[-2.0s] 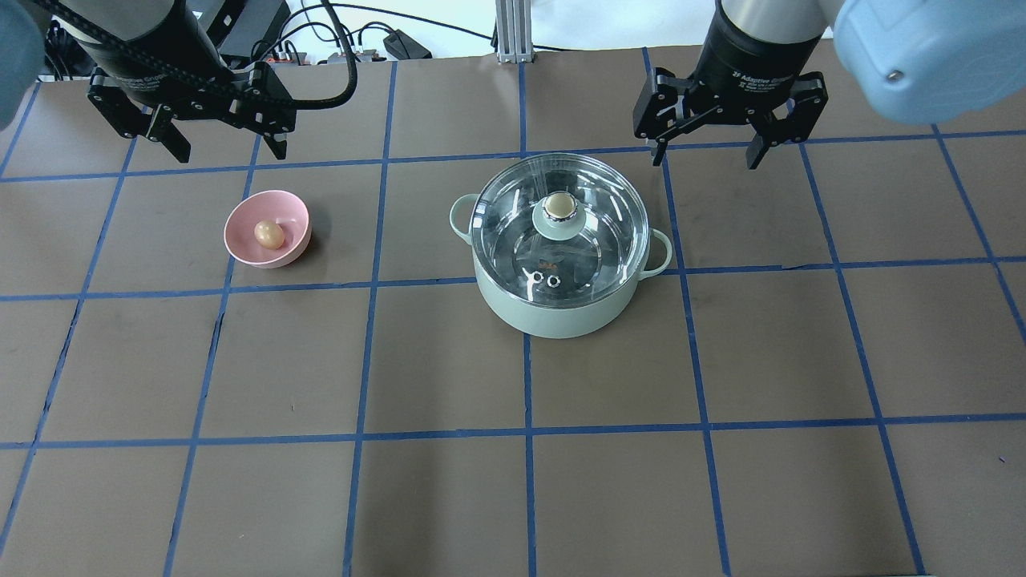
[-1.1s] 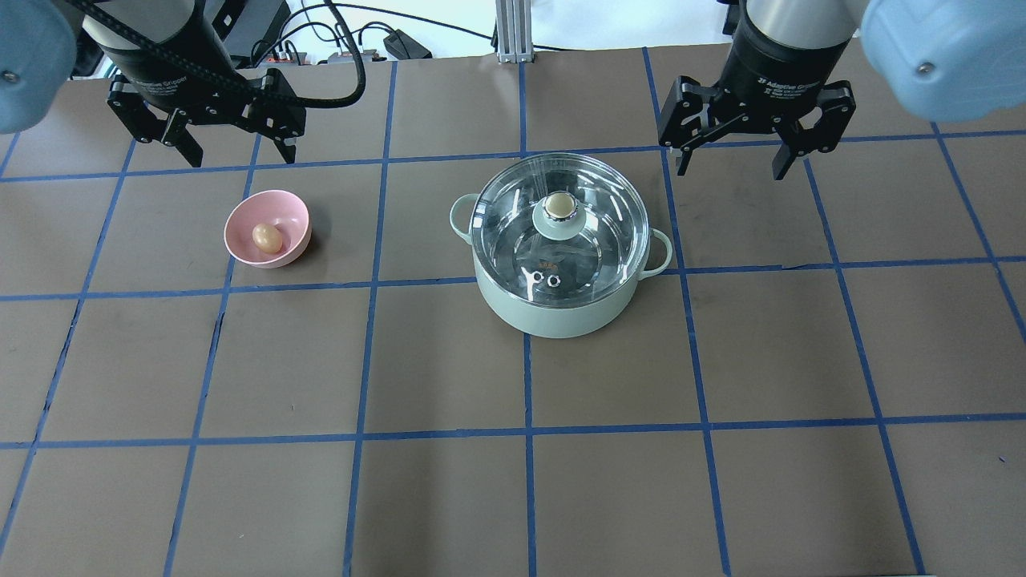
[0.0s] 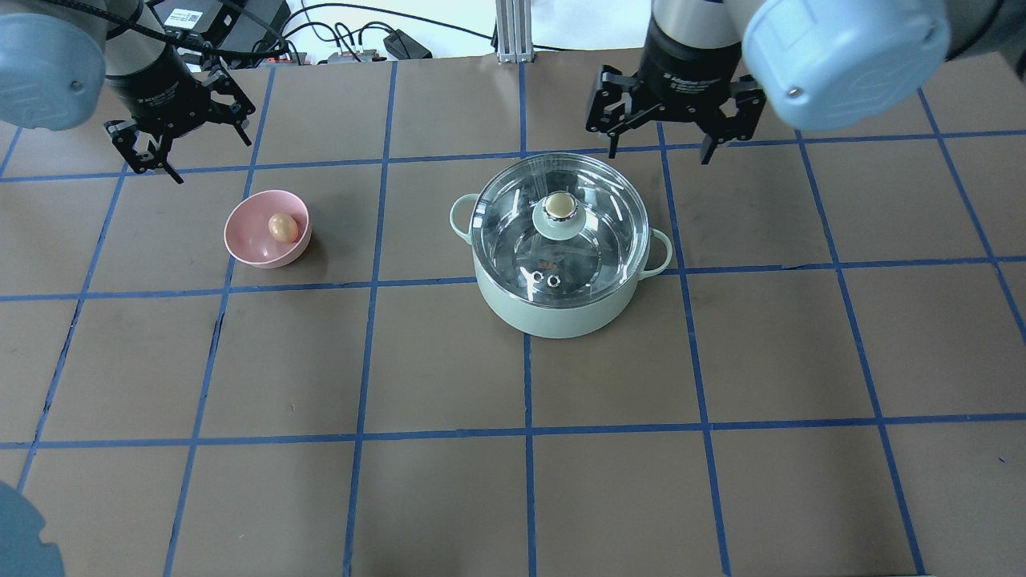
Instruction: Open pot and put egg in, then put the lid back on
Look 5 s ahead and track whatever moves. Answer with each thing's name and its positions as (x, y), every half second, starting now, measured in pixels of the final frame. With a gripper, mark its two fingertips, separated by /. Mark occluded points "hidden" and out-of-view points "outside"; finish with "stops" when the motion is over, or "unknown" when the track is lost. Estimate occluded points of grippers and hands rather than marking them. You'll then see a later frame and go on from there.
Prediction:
brown egg: (284, 228) (274, 235) (266, 236) (268, 236) (269, 236) (275, 234) (276, 232) (273, 234) (276, 229) (269, 223) (268, 204)
glass pot lid with knob: (559, 229) (559, 229) (559, 229) (559, 229) (559, 229) (559, 229) (559, 229) (558, 229) (562, 217) (660, 183) (784, 161)
robot's left gripper: (181, 179)/(244, 144) (202, 176)/(257, 142) (226, 199)/(277, 165) (232, 230)/(282, 199) (234, 240)/(284, 212) (241, 244)/(287, 218) (249, 247)/(293, 221) (259, 253)/(302, 227) (270, 250)/(298, 233) (269, 243)/(292, 229) (248, 226)/(273, 212)
robot's right gripper: (617, 156)/(701, 162) (531, 179)/(606, 182) (526, 205)/(595, 206) (526, 212)/(594, 214) (528, 211)/(594, 213) (529, 212)/(594, 214) (531, 213)/(592, 216) (543, 215)/(578, 217) (547, 194)/(583, 198) (668, 152)/(709, 157) (780, 134)/(826, 134)

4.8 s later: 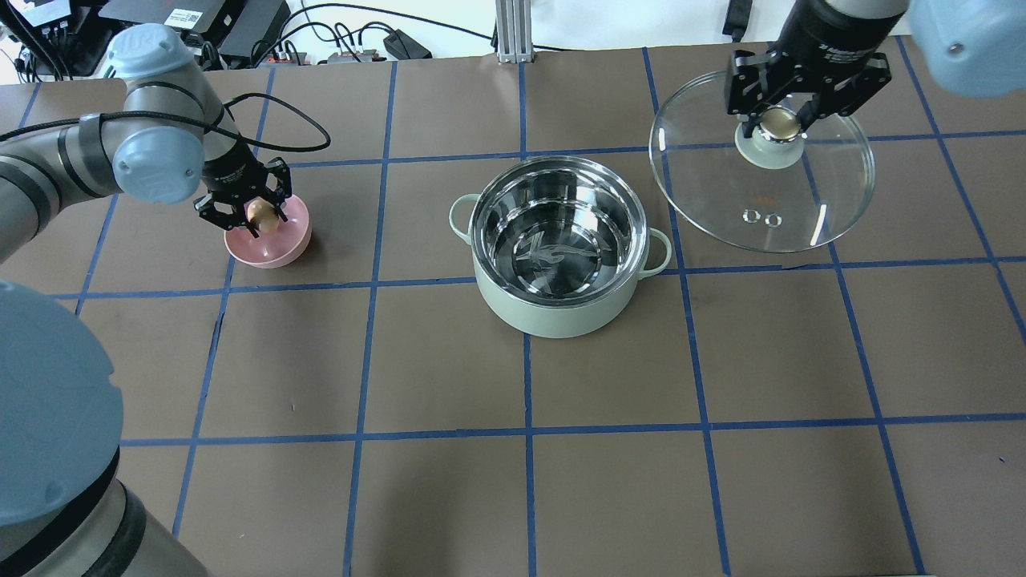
brown egg: (263, 216) (276, 188) (367, 178) (450, 178) (501, 208) (544, 232) (550, 239) (550, 244) (557, 250) (554, 250) (548, 249)
glass pot lid with knob: (761, 160) (812, 162) (822, 162) (830, 162) (836, 161) (844, 159) (859, 156) (857, 158) (856, 159) (846, 156) (773, 159)
robot's left gripper: (261, 236)/(285, 222) (259, 214)/(288, 200) (359, 186)/(392, 175) (484, 206)/(518, 199) (518, 231)/(549, 228) (533, 243)/(563, 240) (538, 249)/(568, 247) (538, 253)/(568, 251) (521, 227)/(585, 223) (444, 191)/(516, 183) (236, 160)/(326, 142)
robot's right gripper: (747, 137)/(791, 138) (795, 137)/(841, 136) (809, 137)/(856, 134) (815, 141)/(862, 138) (815, 141)/(862, 137) (828, 134)/(877, 128) (837, 131)/(886, 125) (833, 134)/(883, 128) (834, 134)/(883, 128) (826, 132)/(875, 127) (753, 136)/(798, 130)

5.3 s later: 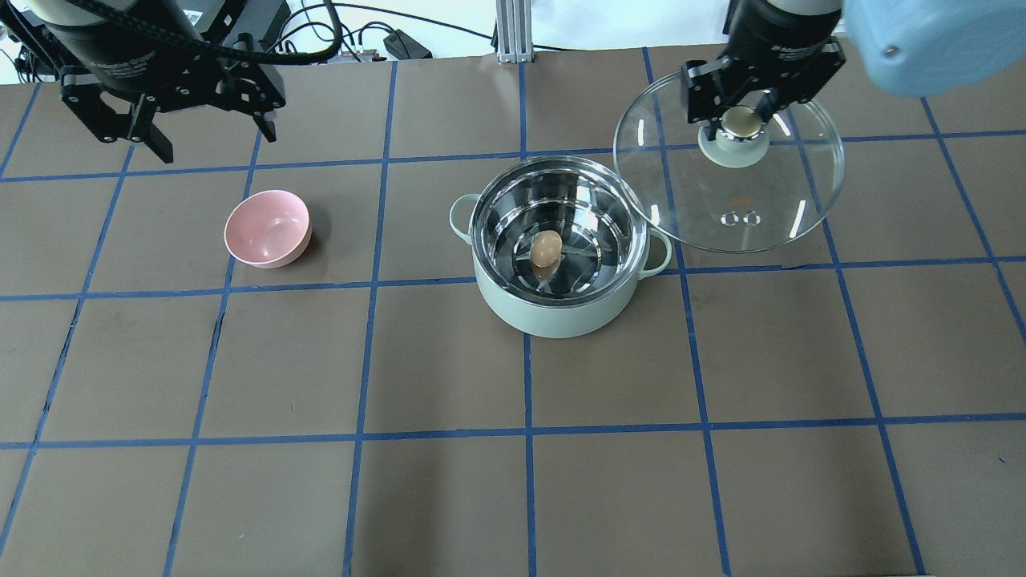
glass pot lid with knob: (729, 162) (605, 176) (573, 202) (564, 218) (561, 225) stops
robot's left gripper: (169, 158)/(262, 137) (193, 171)/(281, 161) (209, 178)/(295, 175) stops
robot's right gripper: (672, 143)/(714, 135) (580, 164)/(617, 155) (550, 194)/(585, 183) (545, 204)/(578, 193) (543, 214)/(576, 203) (542, 215)/(575, 204) (540, 221)/(572, 210) (541, 224)/(573, 213) (537, 214)/(569, 202) stops

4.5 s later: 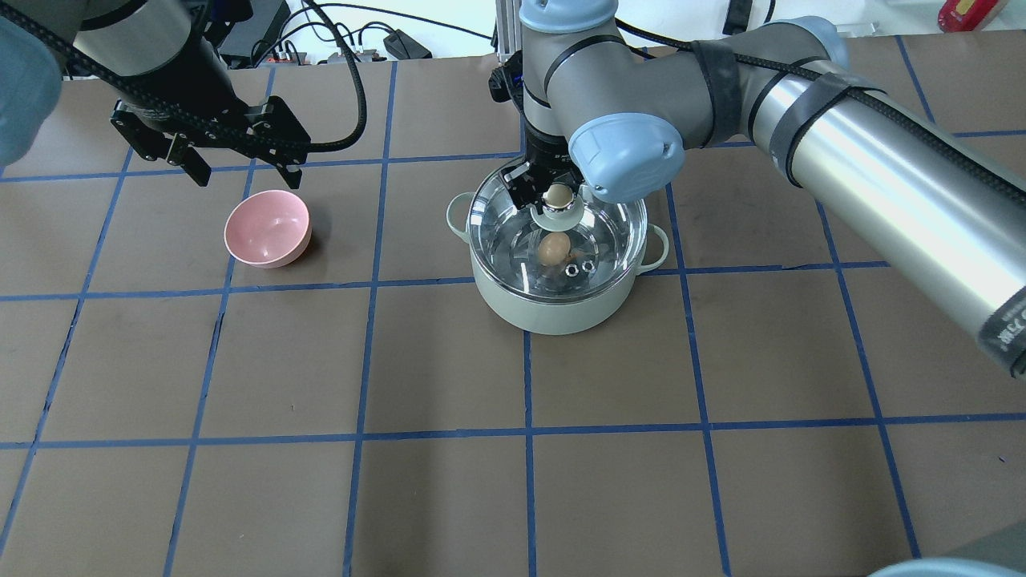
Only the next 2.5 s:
robot's right gripper: (540, 215)/(570, 202) (539, 216)/(569, 203) (533, 214)/(592, 189) (628, 178)/(702, 156) (736, 135)/(826, 125) (732, 143)/(823, 143)

